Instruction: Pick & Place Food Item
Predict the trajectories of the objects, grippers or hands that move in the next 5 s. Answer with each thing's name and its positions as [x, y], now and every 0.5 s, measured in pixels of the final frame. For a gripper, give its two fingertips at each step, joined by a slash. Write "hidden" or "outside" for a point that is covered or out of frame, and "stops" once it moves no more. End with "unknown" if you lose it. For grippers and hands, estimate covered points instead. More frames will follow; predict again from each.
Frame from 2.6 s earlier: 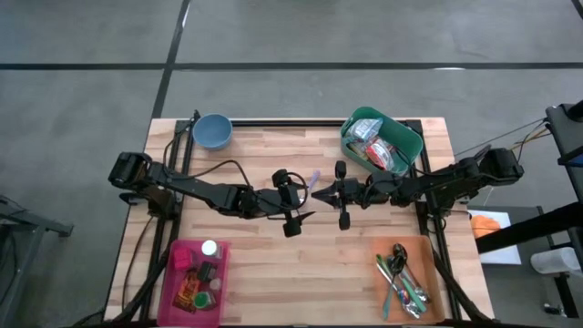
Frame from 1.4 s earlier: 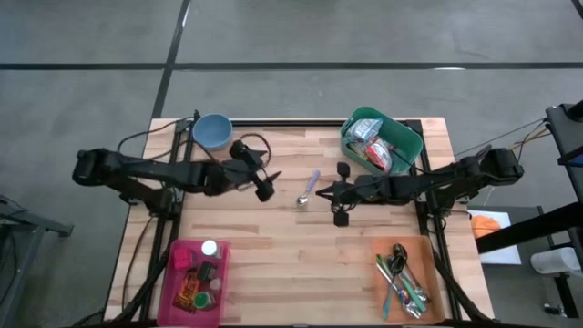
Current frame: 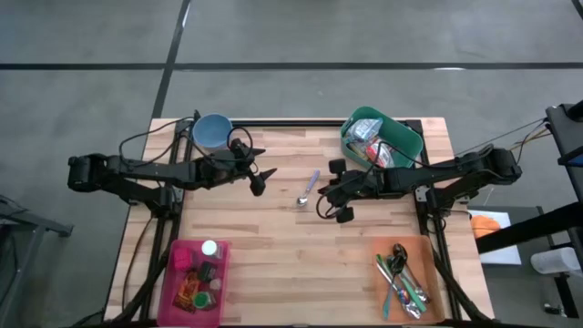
robot's right gripper: [318, 192]/[318, 191] [317, 193]/[317, 193] [304, 187]/[304, 187] [304, 190]/[304, 190] [302, 191]/[301, 186] [308, 197]/[303, 187] [304, 204]/[300, 193] [299, 197]/[303, 185] [297, 207]/[302, 196] [294, 214]/[299, 204] [298, 209]/[304, 199]

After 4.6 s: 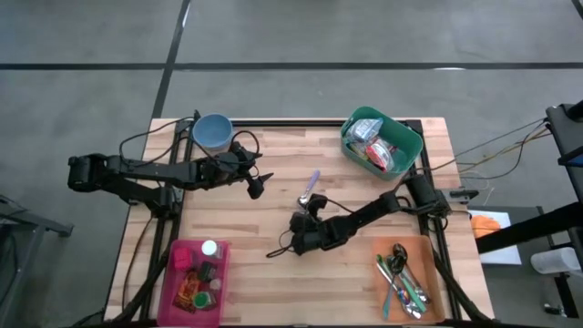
robot's right gripper: [295, 214]/[299, 204] [298, 208]/[304, 198] [297, 206]/[302, 196] [297, 206]/[299, 202] [298, 204]/[298, 203] [297, 205]/[298, 204] [297, 202]/[297, 201] [298, 196]/[298, 195] [304, 194]/[305, 193] [326, 212]/[326, 211] [361, 221]/[362, 220]

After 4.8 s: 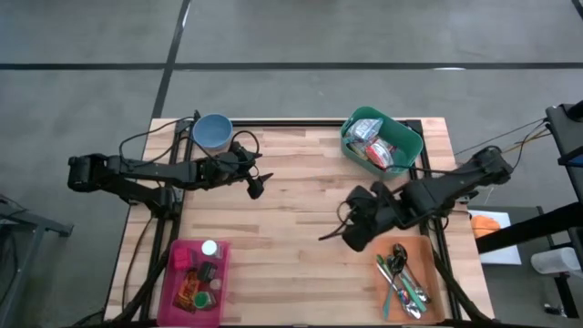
robot's right gripper: [348, 217]/[348, 217] [384, 245]/[384, 245] [401, 275]/[401, 274] [403, 279]/[403, 278] [402, 281]/[402, 280] [399, 284]/[401, 279] [399, 284]/[401, 278] [379, 270]/[382, 263] [364, 232]/[367, 225] [345, 207]/[349, 201] [293, 205]/[294, 198]

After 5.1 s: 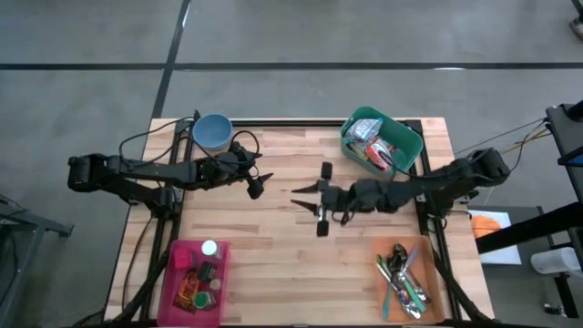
robot's left gripper: [263, 156]/[273, 174] [263, 156]/[273, 174] [263, 156]/[273, 174] [263, 156]/[273, 174] [263, 156]/[273, 174] [263, 156]/[273, 174] [264, 155]/[274, 173] [263, 159]/[272, 178] [242, 166]/[248, 184] [235, 168]/[239, 189] [229, 169]/[233, 190]
robot's right gripper: [292, 199]/[292, 192] [299, 184]/[300, 178] [337, 180]/[337, 173] [360, 182]/[360, 176] [372, 182]/[372, 176] stops

